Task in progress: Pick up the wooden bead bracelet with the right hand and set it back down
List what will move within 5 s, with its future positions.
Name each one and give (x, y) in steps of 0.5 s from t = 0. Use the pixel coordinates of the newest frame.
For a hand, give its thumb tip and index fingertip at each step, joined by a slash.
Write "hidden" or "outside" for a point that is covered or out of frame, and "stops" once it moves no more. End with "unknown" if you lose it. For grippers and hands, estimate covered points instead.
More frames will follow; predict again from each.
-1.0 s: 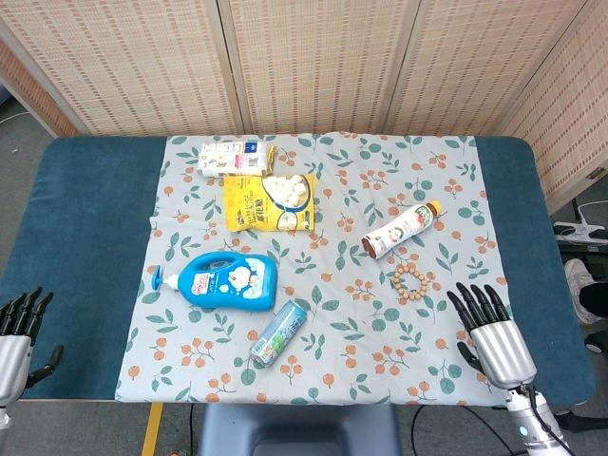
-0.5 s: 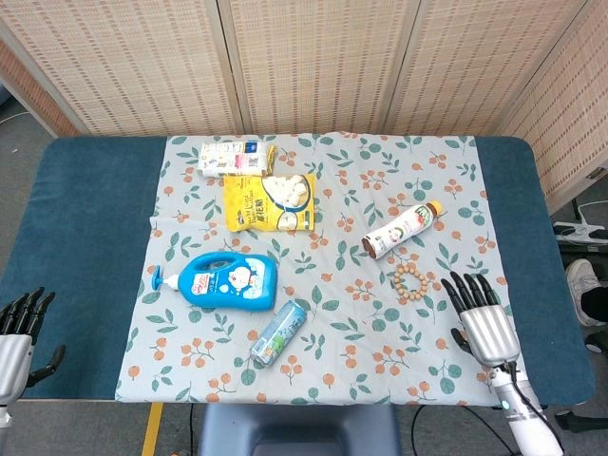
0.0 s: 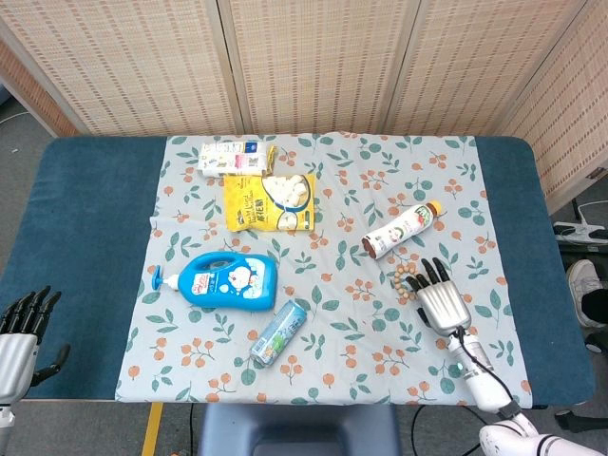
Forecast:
wooden bead bracelet: (410, 282) (411, 282) (411, 285) (401, 295) (378, 299) (362, 312) (360, 309) (358, 305) (355, 317) (351, 323) (346, 325)
right robot hand: (419, 310)/(408, 277) (411, 304)/(403, 281) (411, 304)/(405, 285) (398, 301)/(395, 286) (380, 296)/(380, 286) (364, 302)/(365, 297) (355, 305)/(353, 294) (348, 310)/(342, 291) (347, 331)/(342, 311) (346, 343)/(342, 320) (341, 349)/(337, 323)

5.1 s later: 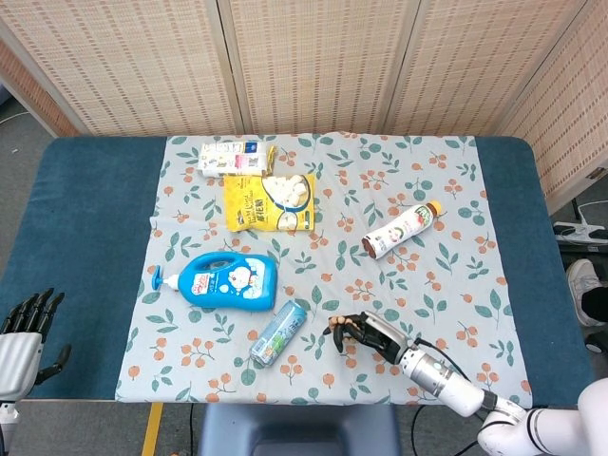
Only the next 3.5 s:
wooden bead bracelet: (345, 326) (344, 316) (347, 313) (364, 294) (400, 286) (413, 296) (417, 287) (417, 287)
right robot hand: (340, 351)/(335, 324) (330, 343)/(321, 310) (325, 336)/(322, 298) (369, 317)/(343, 291) (406, 298)/(392, 280) (418, 314)/(406, 288) (425, 319)/(404, 272) (458, 327)/(451, 274)

